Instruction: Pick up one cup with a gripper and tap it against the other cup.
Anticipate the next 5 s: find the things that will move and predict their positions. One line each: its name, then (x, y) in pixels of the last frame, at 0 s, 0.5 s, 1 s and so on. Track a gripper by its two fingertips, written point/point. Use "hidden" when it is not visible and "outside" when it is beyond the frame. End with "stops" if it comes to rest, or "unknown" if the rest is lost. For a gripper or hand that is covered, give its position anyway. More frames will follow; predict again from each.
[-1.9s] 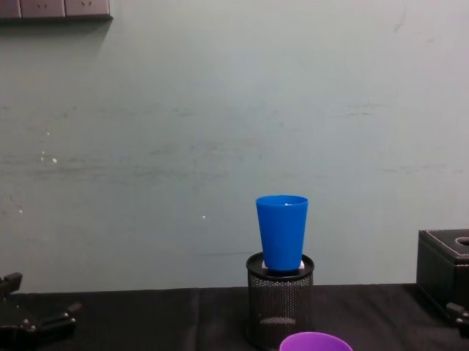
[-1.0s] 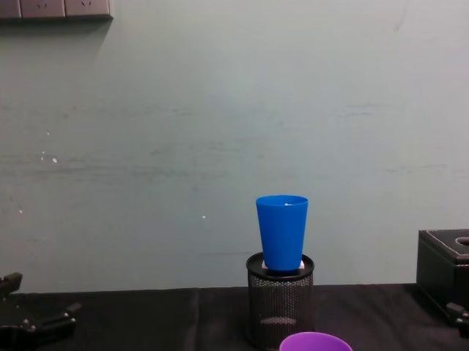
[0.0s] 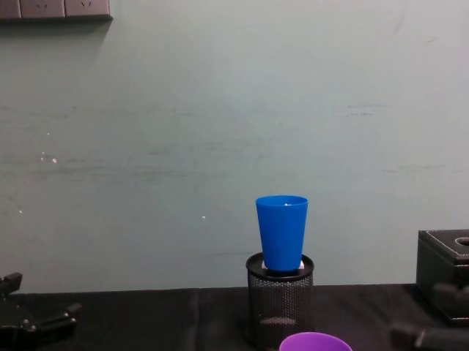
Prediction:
purple plastic cup: (313, 350) (313, 350) (313, 350) (313, 350) (313, 350) (313, 350) (312, 311) (310, 271) (309, 247) stops
robot's right gripper: (393, 334)/(434, 294) outside outside outside/(330, 345) outside/(319, 338) outside/(315, 340) (278, 329)/(310, 301) (276, 231)/(309, 213) (273, 222)/(306, 205) stops

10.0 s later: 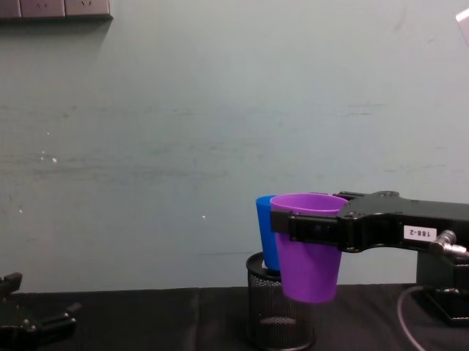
purple plastic cup: (309, 246) (309, 246) (309, 246) (309, 246) (309, 246) (309, 246) (310, 251) (307, 253) (299, 244) (297, 227) (293, 218)
robot's right gripper: (273, 221)/(307, 204) (273, 221)/(307, 204) (273, 221)/(307, 204) (273, 221)/(307, 204) (273, 221)/(307, 204) (273, 221)/(307, 204) (277, 225)/(309, 210) (278, 230)/(310, 218) (269, 224)/(301, 211) (269, 204)/(301, 193) (263, 195)/(296, 184)

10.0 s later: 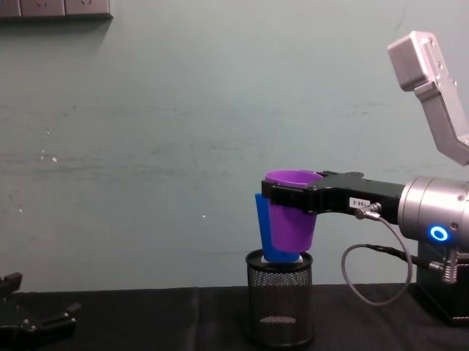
purple plastic cup: (293, 210) (293, 210) (293, 210) (293, 210) (293, 210) (293, 210) (293, 218) (303, 252) (311, 313) (314, 337) (316, 350)
robot's right gripper: (265, 189)/(298, 178) (265, 189)/(298, 178) (265, 189)/(298, 178) (265, 189)/(298, 178) (265, 189)/(298, 178) (265, 189)/(298, 178) (261, 195)/(294, 183) (272, 226)/(307, 211) (276, 299)/(312, 275) (280, 339)/(316, 313) (283, 344)/(319, 318)

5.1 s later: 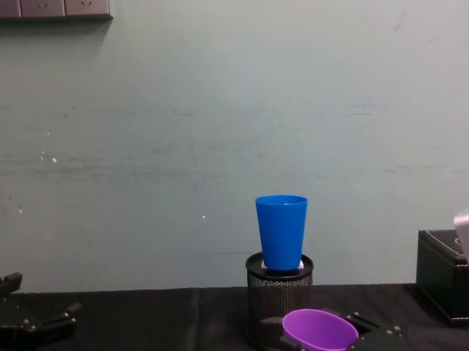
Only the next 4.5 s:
robot's right gripper: (283, 345)/(320, 318) outside/(320, 325) outside/(320, 326) (275, 341)/(325, 307) (323, 257)/(380, 238) (394, 277)/(458, 269) (395, 288)/(458, 282) stops

